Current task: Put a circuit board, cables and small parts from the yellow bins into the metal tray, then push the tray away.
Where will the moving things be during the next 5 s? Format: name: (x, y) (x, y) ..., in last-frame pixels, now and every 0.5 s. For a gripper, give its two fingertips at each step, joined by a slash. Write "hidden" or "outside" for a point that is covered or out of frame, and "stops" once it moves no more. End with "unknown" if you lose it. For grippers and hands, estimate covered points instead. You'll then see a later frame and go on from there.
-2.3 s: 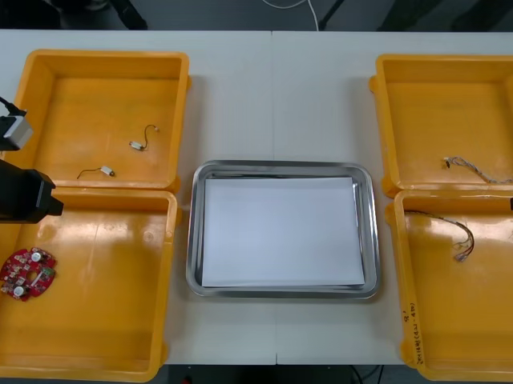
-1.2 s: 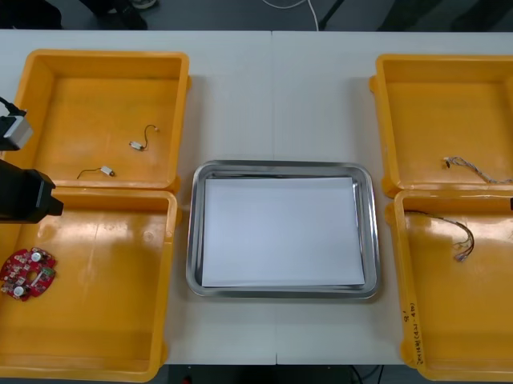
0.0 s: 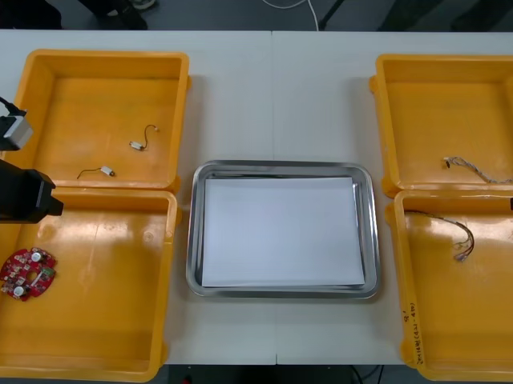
robot's left gripper: (61, 210)/(29, 211) (61, 210)/(29, 211) (61, 210)/(29, 211) (61, 210)/(29, 211) (61, 210)/(29, 211) (61, 210)/(29, 211) (60, 221)/(29, 221) (59, 223)/(27, 223) (48, 214)/(16, 216) (42, 211)/(9, 213) (49, 220)/(17, 230)
robot's right gripper: (511, 206)/outside (511, 206)/outside (511, 206)/outside (511, 206)/outside (511, 206)/outside (511, 206)/outside (511, 207)/outside outside outside (502, 228)/outside (471, 246)/(498, 255)

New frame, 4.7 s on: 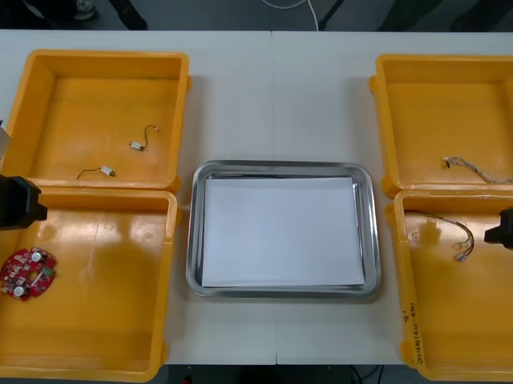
red round circuit board: (28, 274) (28, 274) (28, 274) (28, 274) (28, 274) (28, 274) (28, 274) (28, 274) hidden hidden (11, 257)
robot's left gripper: (45, 216)/(12, 220) (42, 233)/(11, 246) (44, 244)/(16, 262) (45, 243)/(20, 263) (57, 255)/(33, 274) (62, 263)/(38, 281) (62, 262)/(39, 280) (60, 268)/(48, 278) (56, 272)/(53, 274) (45, 283)/(43, 285) (32, 273)/(29, 275)
robot's right gripper: (485, 239)/(511, 248) (467, 248)/(494, 256) (463, 249)/(489, 258) (448, 250)/(471, 260) (453, 253)/(462, 257) (457, 254)/(458, 255) (468, 255)/(468, 255) (473, 254)/(473, 254) (476, 248)/(476, 248) (462, 235)/(489, 247) (459, 242)/(485, 256)

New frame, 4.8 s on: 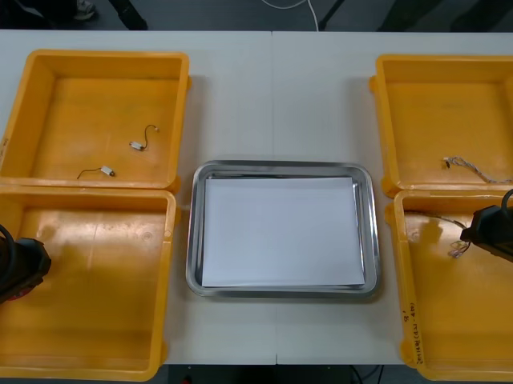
red round circuit board: (13, 275) (8, 236) (42, 199) (77, 170) hidden hidden hidden hidden hidden hidden hidden
multicoloured wire cable: (450, 230) (450, 230) (450, 230) (450, 230) (451, 230) (452, 230) (455, 237) (461, 255) (465, 277) (466, 284) (466, 291)
robot's left gripper: (39, 282)/(36, 284) (30, 248)/(27, 249) (50, 207)/(47, 208) (102, 192)/(99, 193) (146, 182)/(143, 182) (188, 183)/(185, 183) (204, 206)/(201, 205) (211, 231)/(208, 230) (221, 243)/(218, 242) (229, 259)/(226, 258) (235, 274)/(232, 273)
robot's right gripper: (462, 237)/(489, 249) (450, 242)/(473, 256) (445, 247)/(467, 262) (445, 248)/(467, 264) (452, 255)/(456, 258) (451, 260)/(454, 263) (463, 255)/(467, 258) (475, 288)/(479, 291) (483, 314)/(487, 317) (495, 321)/(499, 324) (485, 313)/outside

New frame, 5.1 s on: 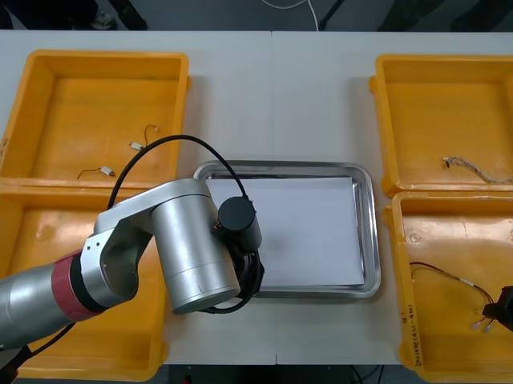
multicoloured wire cable: (467, 292) (467, 292) (467, 292) (467, 292) (467, 292) (467, 292) (467, 292) (467, 292) (476, 279) (488, 263) (489, 242)
robot's left gripper: (235, 275)/(232, 274) (234, 276)/(232, 275) (243, 282)/(226, 277) (251, 281)/(225, 275) (248, 258)/(220, 255) (225, 217)/(196, 218) (192, 164)/(163, 170) (136, 153)/(105, 158) (86, 131)/(55, 136) (45, 140)/(13, 145) (38, 149)/(6, 151)
robot's right gripper: (485, 313)/outside (498, 272)/outside outside (498, 256)/outside (478, 260)/(497, 244) (470, 278)/(486, 261) (460, 287)/(475, 270) (454, 288)/(469, 272) (463, 280)/(464, 280) (488, 269)/(489, 269) outside

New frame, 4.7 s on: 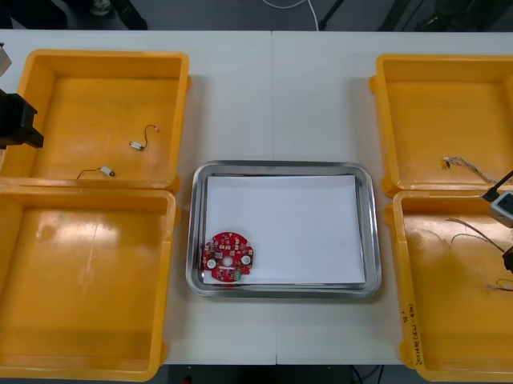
multicoloured wire cable: (493, 256) (486, 232) (480, 208) (434, 204) (369, 217) (336, 236) (319, 248) (315, 254) stops
small white part with wire: (101, 171) (101, 171) (101, 171) (101, 171) (101, 171) (101, 171) (101, 171) (101, 171) (103, 164) (108, 147) (113, 129)
robot's left gripper: (40, 144)/(8, 146) (37, 151)/(5, 154) (44, 141)/(13, 144) (77, 151)/(48, 152) (101, 159)/(74, 160) (112, 157)/(87, 161) (117, 161)/(93, 164) (121, 164)/(97, 168) (124, 168)/(101, 171) (116, 170)/(106, 171) (111, 171)/(111, 171)
robot's right gripper: (506, 259)/(507, 258) outside outside (440, 192)/(440, 191) (378, 207)/(378, 205) (343, 223)/(343, 222) (326, 236)/(326, 235) (325, 257)/(325, 256) (316, 262)/(314, 248) (314, 263)/(311, 237) (336, 265)/(333, 237)

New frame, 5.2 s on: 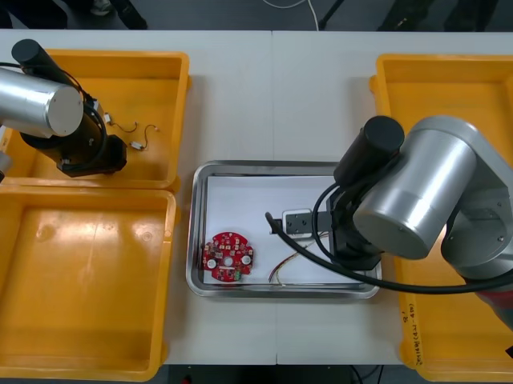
robot's left gripper: (111, 170)/(111, 170) (108, 158)/(108, 158) (92, 141)/(91, 141) (61, 131)/(60, 131) (51, 112)/(51, 112) (53, 105)/(53, 105) (54, 107)/(54, 107) (72, 104)/(72, 104) (88, 104)/(88, 104) (102, 103)/(78, 110) (102, 103)/(78, 110)
robot's right gripper: (337, 254)/(335, 225) (343, 209)/(349, 181) (378, 163)/(397, 142) (426, 130)/(451, 120) (464, 125)/(493, 120) (472, 155)/(500, 154) (469, 148)/(496, 149) (460, 145)/(486, 145) (444, 155)/(468, 157) (436, 153)/(459, 158) (437, 162)/(460, 167)

